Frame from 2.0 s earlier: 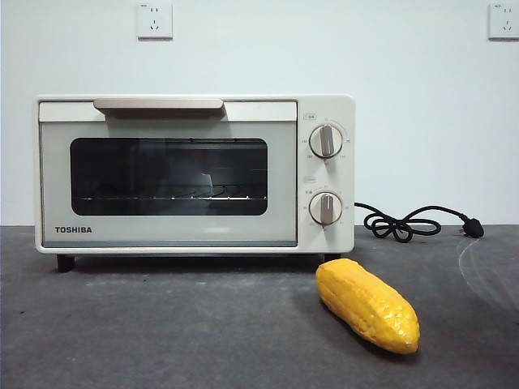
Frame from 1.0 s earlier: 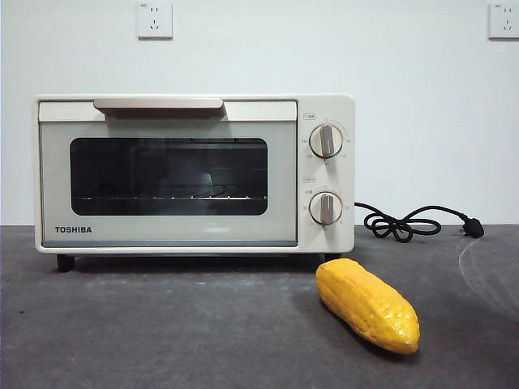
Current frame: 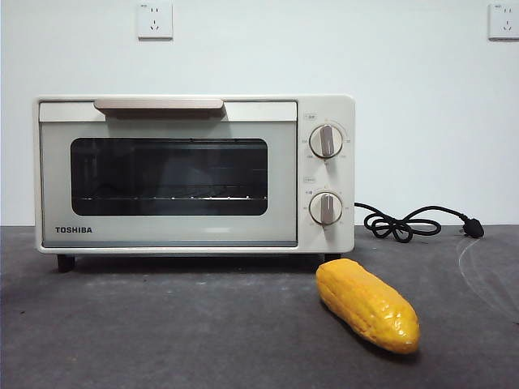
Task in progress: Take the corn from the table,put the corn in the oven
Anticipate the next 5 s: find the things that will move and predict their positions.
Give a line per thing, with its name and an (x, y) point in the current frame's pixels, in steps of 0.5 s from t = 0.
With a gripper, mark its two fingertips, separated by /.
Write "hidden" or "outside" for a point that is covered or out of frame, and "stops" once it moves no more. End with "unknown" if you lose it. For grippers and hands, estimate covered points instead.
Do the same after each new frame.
yellow corn cob: (367, 306) (367, 306) (367, 306) (367, 306) (367, 306) (367, 306) (368, 307) (358, 242) hidden hidden hidden
right gripper: outside outside outside outside (296, 88)/(379, 127) (302, 218)/(386, 226) (327, 298)/(386, 288) (327, 243)/(370, 231) outside outside outside

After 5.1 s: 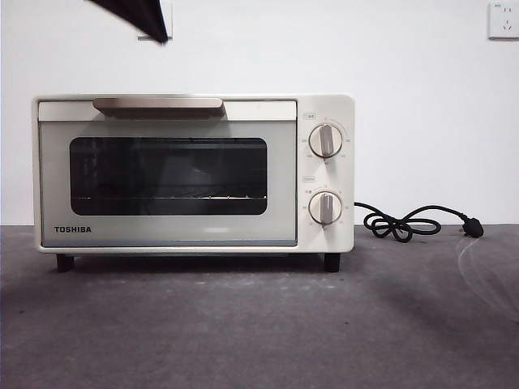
yellow corn cob: hidden hidden hidden hidden hidden hidden hidden hidden (115, 62) (115, 119) (146, 150)
oven door with glass window: (169, 173) (169, 173) (168, 173) (160, 173) (154, 178) (149, 194) (146, 263) stops
left gripper: (161, 43)/(166, 41) (154, 82)/(159, 80) (146, 99)/(152, 98) (124, 108)/(131, 106) (88, 111)/(96, 109) (112, 8)/(122, 6) outside outside outside outside outside
right gripper: outside outside outside outside outside outside outside outside (96, 68)/(129, 47) (107, 136)/(124, 107) (144, 167)/(155, 138)

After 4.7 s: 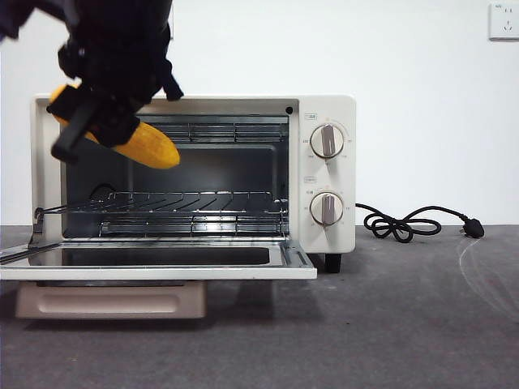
yellow corn cob: (114, 127) (165, 163) (182, 182) (184, 187) stops
right gripper: (109, 145)/(123, 117) (166, 180)/(175, 152) (176, 201)/(189, 157) (160, 204)/(194, 144) (109, 108)/(153, 55) outside outside outside outside outside outside

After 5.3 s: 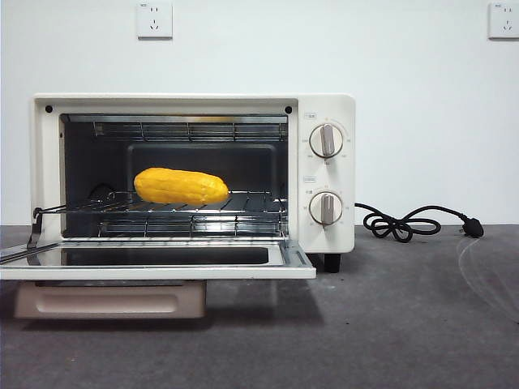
yellow corn cob: (182, 187) (182, 187) (185, 180) (191, 174) (196, 180) stops
oven door with glass window: (146, 263) (147, 262) (147, 238) (157, 183) (167, 173) stops
left gripper: outside outside outside (28, 138)/(32, 132) (37, 62)/(40, 57) outside outside outside outside outside outside

